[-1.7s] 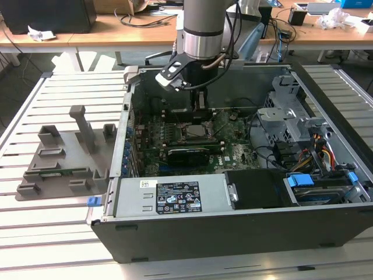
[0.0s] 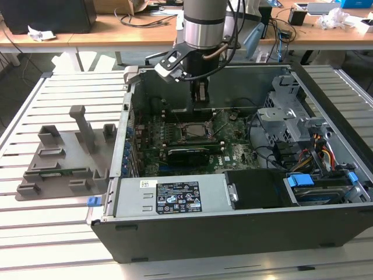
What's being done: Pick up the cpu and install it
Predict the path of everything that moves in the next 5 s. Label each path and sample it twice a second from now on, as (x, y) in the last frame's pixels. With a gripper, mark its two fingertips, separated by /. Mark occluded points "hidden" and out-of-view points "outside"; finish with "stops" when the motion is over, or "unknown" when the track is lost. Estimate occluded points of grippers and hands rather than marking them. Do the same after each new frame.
gripper: (199, 117)/(199, 117) (199, 114)/(199, 114) (199, 114)/(199, 114) (199, 114)/(199, 114) (201, 114)/(201, 114) (205, 114)/(205, 114) (211, 114)/(211, 114) (215, 114)/(215, 114) (220, 114)/(220, 113) (228, 113)/(228, 113) (235, 113)/(235, 113)

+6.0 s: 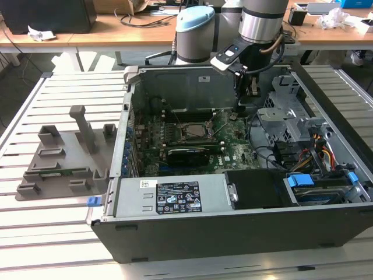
gripper: (241, 113)/(241, 113) (241, 113)/(241, 113) (241, 113)/(241, 113) (243, 113)/(243, 113) (246, 113)/(246, 112) (248, 113)/(248, 112) (250, 113)/(250, 112) (252, 112)/(252, 112) (255, 113)/(254, 112) (255, 114)/(254, 113) (249, 116)/(249, 115)

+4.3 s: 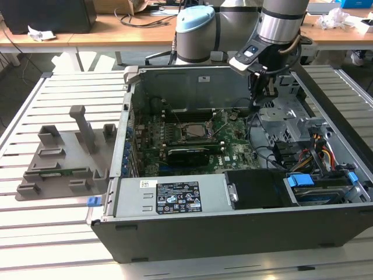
gripper: (255, 113)/(255, 113) (251, 114)/(250, 114) (249, 117)/(249, 116) (248, 118)/(248, 118) (248, 121)/(247, 121) (247, 124)/(247, 124) (244, 126)/(244, 126) (235, 126)/(235, 126) (233, 126)/(233, 126) (230, 127)/(230, 126) (228, 127)/(228, 126)

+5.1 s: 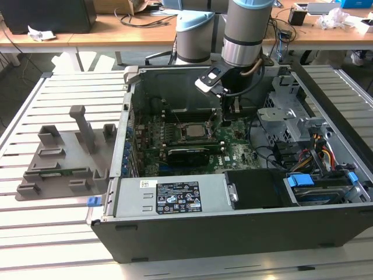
metal CPU socket retention plate: (214, 120) (213, 120) (212, 120) (211, 120) (210, 119) (206, 122) (201, 126) (196, 130) stops
gripper: (227, 127)/(227, 127) (226, 127)/(226, 127) (224, 127)/(224, 127) (223, 127)/(223, 127) (221, 127)/(221, 127) (218, 127)/(218, 127) (217, 127)/(217, 127) (216, 127)/(216, 127) (212, 130)/(212, 129) (200, 130)/(200, 130) (191, 130)/(191, 130)

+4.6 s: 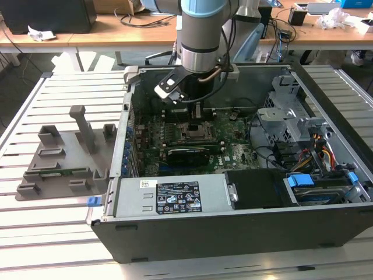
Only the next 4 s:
gripper: (198, 130)/(198, 130) (191, 131)/(191, 131) (188, 131)/(188, 131) (187, 131)/(187, 131) (191, 131)/(191, 131) (199, 130)/(199, 130) (200, 124)/(200, 124) (201, 119)/(201, 119) (201, 114)/(201, 114)

